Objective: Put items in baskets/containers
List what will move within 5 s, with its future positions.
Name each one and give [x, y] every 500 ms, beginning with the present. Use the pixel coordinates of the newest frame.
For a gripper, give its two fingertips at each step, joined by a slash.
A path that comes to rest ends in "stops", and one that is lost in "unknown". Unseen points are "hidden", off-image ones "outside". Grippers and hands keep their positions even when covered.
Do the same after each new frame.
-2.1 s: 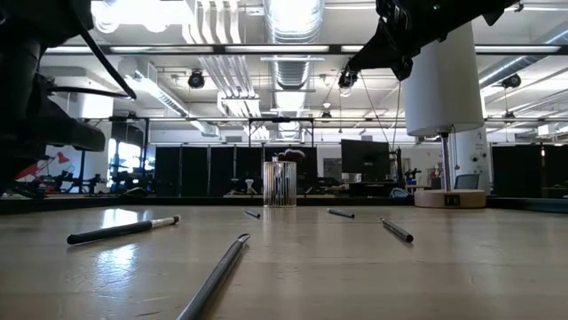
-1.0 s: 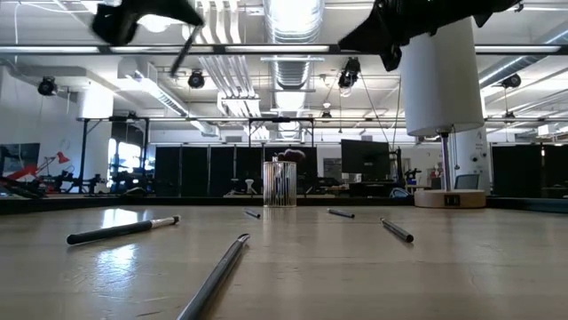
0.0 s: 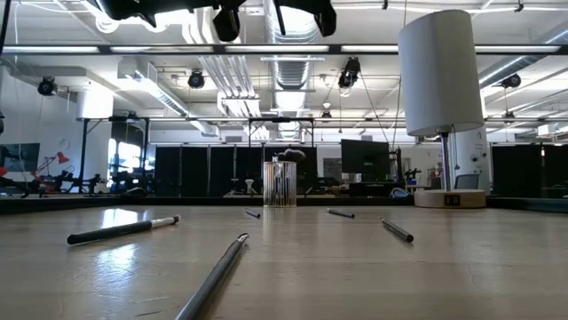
slim black makeup brush: [278, 9] [284, 30] [288, 71] [291, 135] [289, 159] [290, 173] [289, 177] stops
robot's left gripper: outside outside [249, 6]/outside [244, 38]/[245, 34] [243, 43]/[244, 39] [243, 47]/[243, 44] [239, 64]/[239, 61] [234, 67]/[234, 67] [232, 70]/[232, 70] [231, 72]/[231, 72] [230, 75]/[230, 75]
robot's right gripper: outside/[275, 0] outside [278, 40]/[279, 40] [285, 113]/[286, 113] [282, 134]/[282, 134] [285, 139]/[287, 140] [301, 120]/[304, 122] [318, 78]/[318, 78] [432, 95]/[432, 95] outside outside

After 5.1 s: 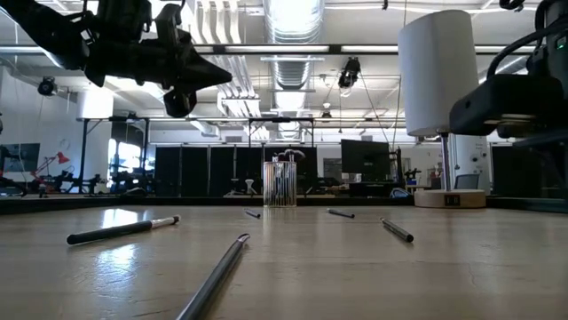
long black makeup brush: hidden hidden [509, 172] [481, 138] [440, 61] [372, 9] hidden hidden hidden [251, 76] [260, 113]
robot's left gripper: [230, 76]/[230, 76] [230, 76]/[230, 76] [230, 77]/[230, 77] [258, 58]/[258, 58] [311, 33]/[311, 33] [311, 5]/outside outside outside outside [259, 63]/[259, 62] [273, 117]/[273, 116]
robot's right gripper: outside outside [472, 161]/[472, 161] [436, 105]/[436, 105] [420, 22]/[420, 22] outside outside outside outside outside outside

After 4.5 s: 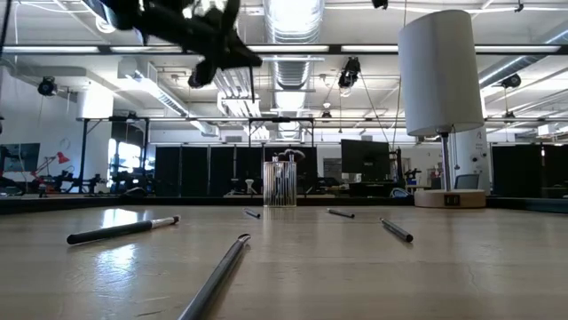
long black makeup brush: [251, 76] [260, 113] [269, 151] [273, 175] stops
thick black and silver makeup brush: [123, 229] [123, 229] [123, 229] [123, 229] [123, 229] [123, 229] [123, 229] [123, 229] [122, 222] [118, 204] [183, 119]
robot's left gripper: [259, 63]/[259, 62] [273, 117]/[273, 116] [279, 151]/[279, 150] [274, 157]/[278, 154] [264, 124]/[267, 121] [237, 103]/[237, 103] [191, 142]/[191, 142] [171, 173]/[180, 169] [167, 215]/[189, 212] [166, 210]/[167, 210] [215, 93]/[215, 93]
robot's right gripper: outside outside outside outside outside [337, 52]/[337, 52] [360, 109]/[360, 109] stops

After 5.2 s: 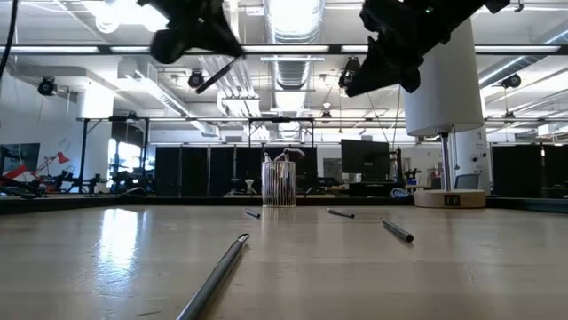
thick black and silver makeup brush: [219, 75] [243, 91] [262, 118] [279, 147] [279, 171] [279, 177] stops
black makeup brush with silver ferrule: [397, 230] [397, 230] [397, 230] [397, 230] [397, 230] [397, 230] [397, 230] [397, 230] [406, 230] [423, 229] [423, 229]
robot's left gripper: [242, 55]/[242, 55] [237, 71]/[237, 71] [266, 98]/[266, 98] [281, 124]/[281, 124] [279, 136]/[280, 135] [278, 140]/[279, 138] [259, 119]/[259, 119] [209, 134]/[209, 134] [204, 140]/[204, 140] [202, 142]/[202, 142] [200, 145]/[200, 145]
robot's right gripper: [348, 94]/[348, 94] [338, 77]/[338, 77] [337, 64]/[337, 64] [338, 64]/[338, 64] [338, 64]/[338, 64] [337, 67]/[337, 67] [362, 117]/[362, 117] [394, 182]/[390, 184] [384, 215]/[368, 216] [379, 212]/[373, 212] [370, 191]/[374, 196]

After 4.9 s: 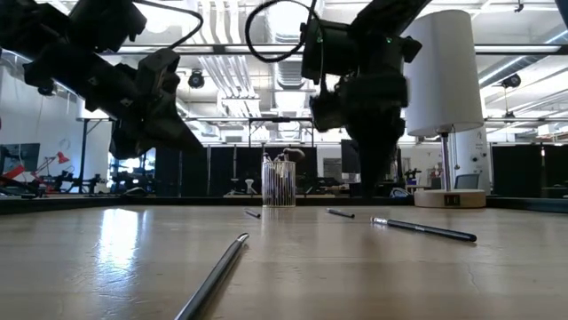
black makeup brush with silver ferrule: [423, 229] [423, 229] [423, 229] [396, 213] [317, 128] [271, 59] [261, 41] [258, 38] [255, 35] [265, 76] [274, 127]
robot's left gripper: [200, 145]/[200, 145] [196, 150]/[196, 150] [195, 150]/[195, 150] [198, 148]/[198, 148] [225, 96]/[228, 81] [240, 46]/[239, 27] [244, 40]/[244, 23] [260, 27]/[259, 10] [265, 20]/[265, 18] [269, 57]/[270, 56] [277, 108]/[278, 108]
robot's right gripper: [369, 189]/[369, 194] [370, 210]/[379, 212] [371, 217]/[381, 219] [360, 215]/[360, 215] [282, 112]/[282, 112] [265, 34]/[265, 34] [261, 19]/[261, 19] [260, 12]/[260, 12] [262, 10]/[262, 11] outside/[296, 5] [297, 7]/[297, 7]

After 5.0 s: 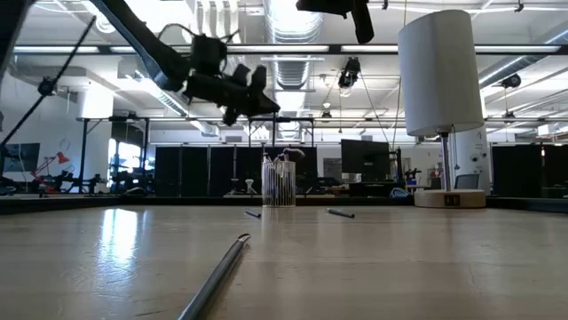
black makeup brush with silver ferrule: [274, 127] [277, 154] [279, 177] stops
thin dark makeup brush: [340, 213] [340, 213] [340, 213] [340, 213] [340, 213] [340, 213] [340, 213] [340, 213] [340, 213] [331, 176] [320, 128]
robot's left gripper: [277, 108]/[278, 108] [282, 145]/[282, 144] [280, 149]/[283, 146] [269, 106]/[271, 103] [233, 84]/[233, 84] [204, 85]/[204, 85] [188, 104]/[188, 104] [186, 107]/[186, 107] [186, 107]/[186, 107] [187, 107]/[187, 107] [191, 94]/[192, 87]
robot's right gripper: [297, 7]/[297, 7] [298, 11]/[298, 11] [299, 14]/[299, 14] [309, 14]/[309, 14] [366, 1]/[366, 1] [368, 45]/[368, 45] [356, 137]/[365, 142] [330, 183]/[345, 186] [321, 208]/[331, 209] [323, 215]/[324, 215] [307, 148]/[307, 148]

